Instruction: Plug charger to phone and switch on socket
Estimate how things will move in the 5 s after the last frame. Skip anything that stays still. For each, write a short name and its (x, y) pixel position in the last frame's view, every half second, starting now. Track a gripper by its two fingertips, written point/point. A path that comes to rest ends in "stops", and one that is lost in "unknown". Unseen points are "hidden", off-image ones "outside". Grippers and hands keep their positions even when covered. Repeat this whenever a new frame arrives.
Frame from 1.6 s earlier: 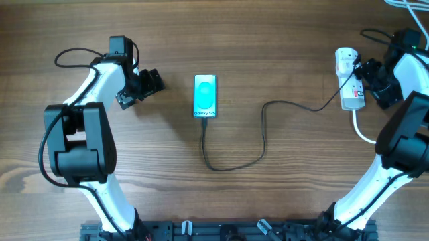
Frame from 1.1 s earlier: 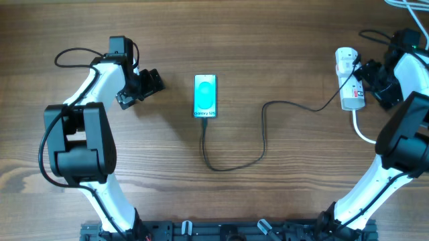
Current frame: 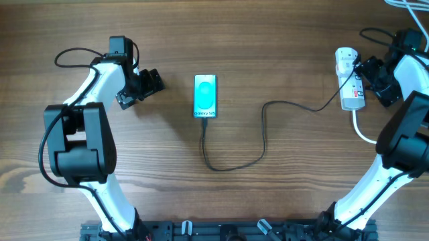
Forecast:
robot's right gripper: (360, 77)/(381, 99) (358, 77)/(379, 100) (358, 78)/(379, 100) (348, 82)/(370, 102) (349, 84)/(376, 100) (349, 84)/(378, 96) (355, 92)/(386, 103) (360, 81)/(393, 91) (360, 77)/(393, 87) (365, 66)/(398, 75) (365, 66)/(398, 75)

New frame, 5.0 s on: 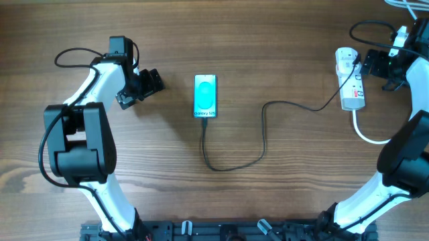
robot's right gripper: (365, 66)/(398, 75) (375, 51)/(412, 60) (378, 49)/(415, 57) (407, 29)/outside (421, 37)/outside (398, 51)/outside (385, 33)/outside (388, 24)/outside (366, 78)/(410, 86) (361, 96)/(405, 106) (354, 105)/(396, 114)

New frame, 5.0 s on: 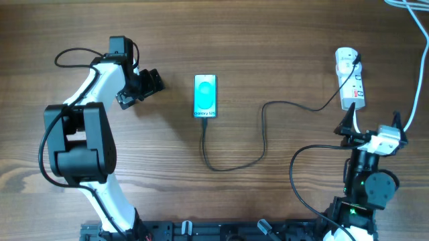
robot's left gripper: (136, 102)/(162, 89) (136, 102)/(162, 89) (136, 102)/(162, 89) (136, 102)/(162, 89) (136, 102)/(162, 89) (136, 102)/(162, 89) (136, 102)/(162, 89) (136, 102)/(162, 89) (136, 102)/(162, 89) (124, 78)/(152, 64) (123, 60)/(151, 47)
robot's right gripper: (354, 105)/(396, 114) (345, 110)/(385, 118) (322, 118)/(360, 121) (310, 134)/(344, 134) (317, 122)/(356, 123) stops

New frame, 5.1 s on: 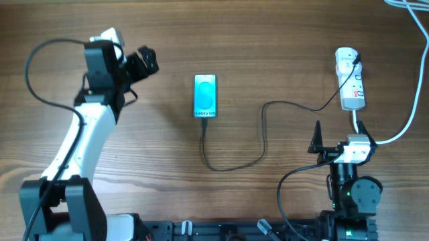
robot's left gripper: (126, 66)/(153, 54) (131, 112)/(157, 101) (132, 132)/(158, 122) (128, 148)/(155, 138) (125, 156)/(153, 146) (117, 136)/(148, 130) (107, 130)/(142, 126) (108, 129)/(144, 127) stops

